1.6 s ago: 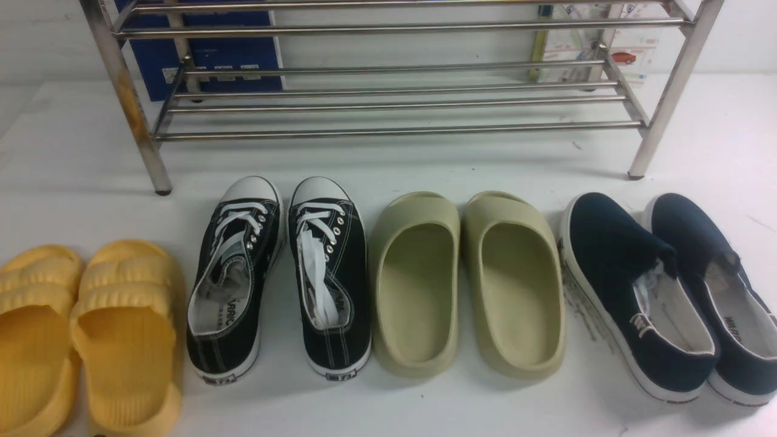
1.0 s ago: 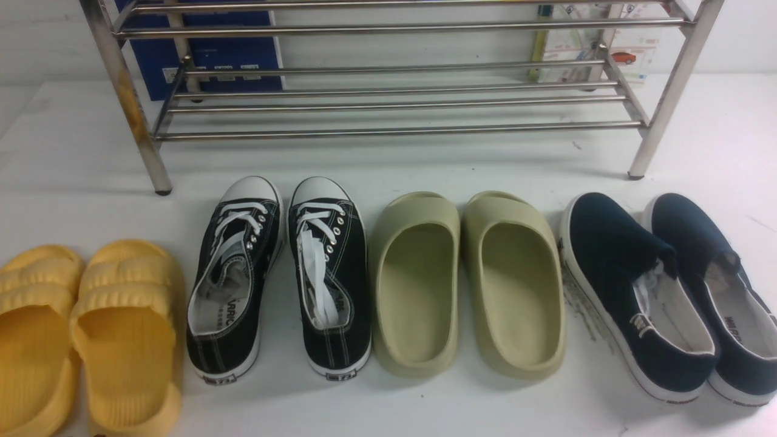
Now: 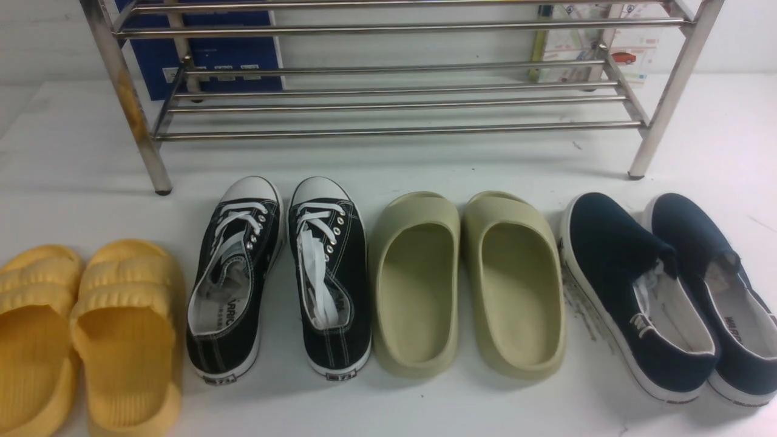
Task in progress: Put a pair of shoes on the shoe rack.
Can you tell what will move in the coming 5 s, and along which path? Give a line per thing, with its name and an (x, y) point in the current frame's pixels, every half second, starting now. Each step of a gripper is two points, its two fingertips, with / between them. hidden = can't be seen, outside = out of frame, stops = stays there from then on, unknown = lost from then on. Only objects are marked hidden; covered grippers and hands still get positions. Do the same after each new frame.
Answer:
black lace-up sneaker: (233, 280) (233, 280) (233, 280) (233, 280) (233, 280) (233, 280) (233, 280) (246, 218) (252, 154) (246, 120) (243, 109)
robot's left gripper: outside outside (69, 287)/(104, 277) (166, 283)/(198, 283) (184, 267)/(217, 268) (195, 289)/(224, 294) (208, 291)/(208, 291) (202, 200)/(202, 200) (200, 141)/(200, 141) (214, 127)/(214, 127) (221, 116)/(221, 116)

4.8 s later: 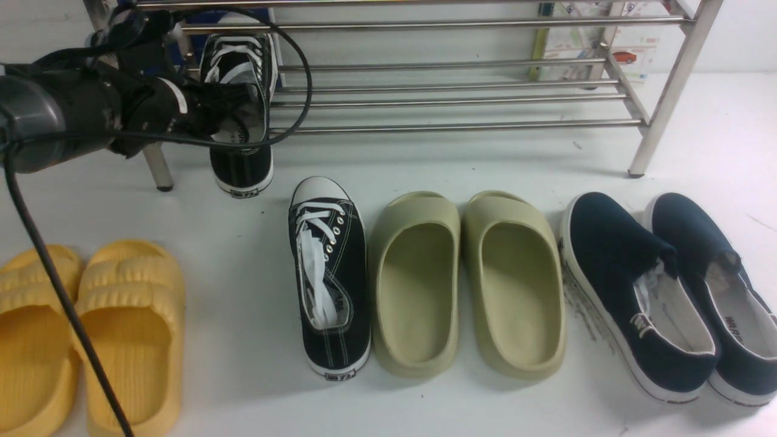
black lace-up sneaker: (330, 278) (330, 278) (330, 278) (330, 278) (330, 278) (330, 278) (330, 278) (330, 278) (330, 278) (324, 274) (321, 188)
robot's left gripper: (216, 114)/(216, 114) (218, 111)/(233, 108) (135, 107)/(182, 94) (225, 198)/(225, 198) (229, 147)/(229, 147) (230, 149)/(231, 149) (203, 205)/(241, 196) (256, 273)/(292, 265) (281, 303)/(313, 296) (294, 286)/(294, 286) (311, 162)/(312, 162)

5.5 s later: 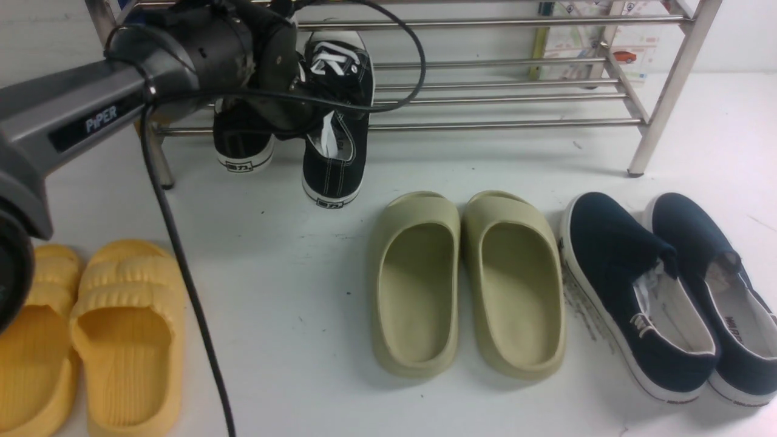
black lace-up sneaker: (336, 119) (330, 114) (323, 110) (317, 114) (317, 115) (316, 114) (318, 109) (325, 96) stops
robot's left gripper: (310, 128)/(310, 128) (314, 112)/(314, 112) (294, 95)/(301, 93) (249, 74)/(287, 67) (282, 134)/(306, 132) (300, 211)/(328, 210) (302, 184)/(302, 184) (324, 144)/(324, 144) (304, 160)/(322, 157) (146, 64)/(190, 55) outside

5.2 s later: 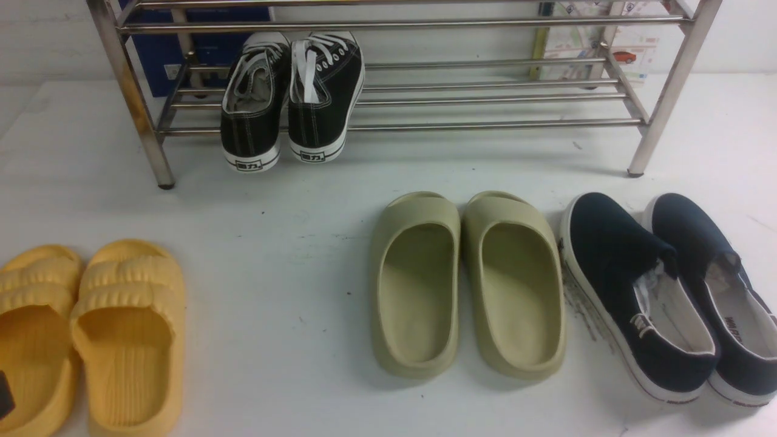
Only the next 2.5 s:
robot's left gripper: outside (0, 353)/(0, 353) (44, 430)/(44, 430) outside stops

